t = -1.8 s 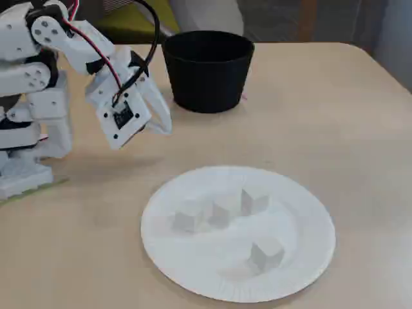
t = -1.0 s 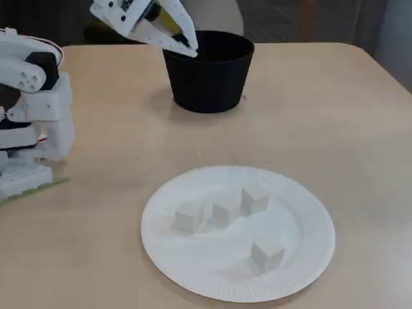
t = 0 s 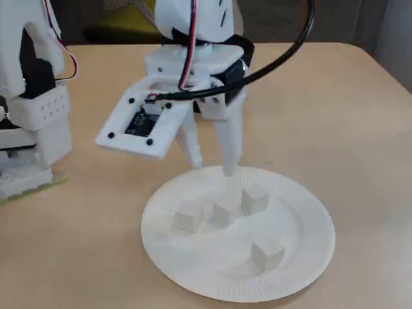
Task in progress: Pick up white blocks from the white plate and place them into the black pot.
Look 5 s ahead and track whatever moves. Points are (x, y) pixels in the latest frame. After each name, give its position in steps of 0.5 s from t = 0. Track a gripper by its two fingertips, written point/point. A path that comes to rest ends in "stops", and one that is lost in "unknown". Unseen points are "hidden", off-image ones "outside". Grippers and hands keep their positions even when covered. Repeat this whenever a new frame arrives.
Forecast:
white block: (267, 254) (267, 254) (267, 254) (267, 254) (271, 241) hidden (202, 10) (203, 25) hidden hidden hidden
gripper: (199, 169)/(222, 174) (232, 193)/(274, 214) (241, 218)/(281, 248) (237, 233)/(269, 262) (260, 244)/(273, 254) outside (210, 14)/(219, 7) (198, 35)/(206, 28) (199, 47)/(219, 27) (210, 54)/(210, 54) (178, 145)/(178, 145)

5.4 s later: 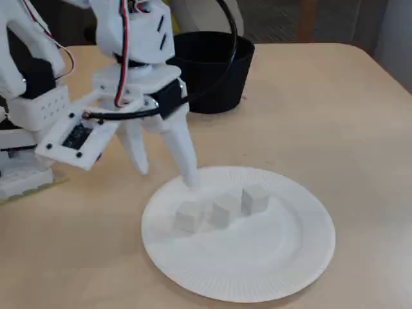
white block: (189, 216) (189, 216) (189, 216) (221, 200) hidden hidden (214, 23) hidden hidden hidden hidden
gripper: (147, 175)/(188, 187) (161, 201)/(213, 220) (174, 213)/(217, 229) (206, 219)/(220, 222) (286, 20)/(298, 8) (220, 5)/outside (210, 39)/(214, 29) (211, 43)/(214, 37) (234, 77)/(234, 77) (221, 120)/(221, 120) (197, 157)/(199, 158)

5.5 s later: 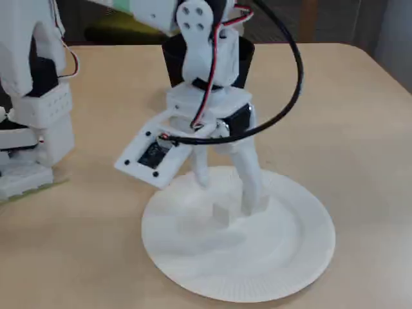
white block: (226, 211) (225, 210) (276, 151) (327, 93) hidden (226, 41) hidden hidden hidden hidden hidden
gripper: (206, 187)/(251, 206) (201, 201)/(245, 223) (242, 213)/(255, 217) (329, 10)/outside (225, 13)/(230, 2) (218, 37)/(224, 24) (221, 37)/(223, 32) (247, 111)/(247, 111) (233, 159)/(233, 159) (233, 180)/(277, 189) (243, 190)/(296, 201)

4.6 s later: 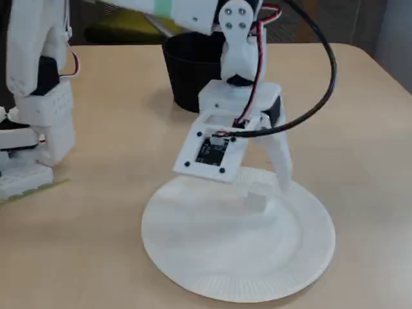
white block: (257, 198) (257, 198) (263, 196) (346, 107) hidden hidden hidden hidden hidden hidden hidden
gripper: (235, 181)/(281, 190) (243, 191)/(297, 202) (257, 203)/(271, 206) (339, 127)/(355, 118) outside outside (201, 44)/(203, 34) (204, 42)/(210, 14) outside (190, 36)/(190, 36) (171, 119)/(171, 119)

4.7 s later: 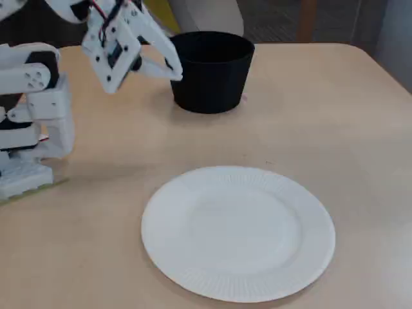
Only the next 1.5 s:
gripper: (181, 82)/(181, 82) (164, 136)/(164, 136) stops

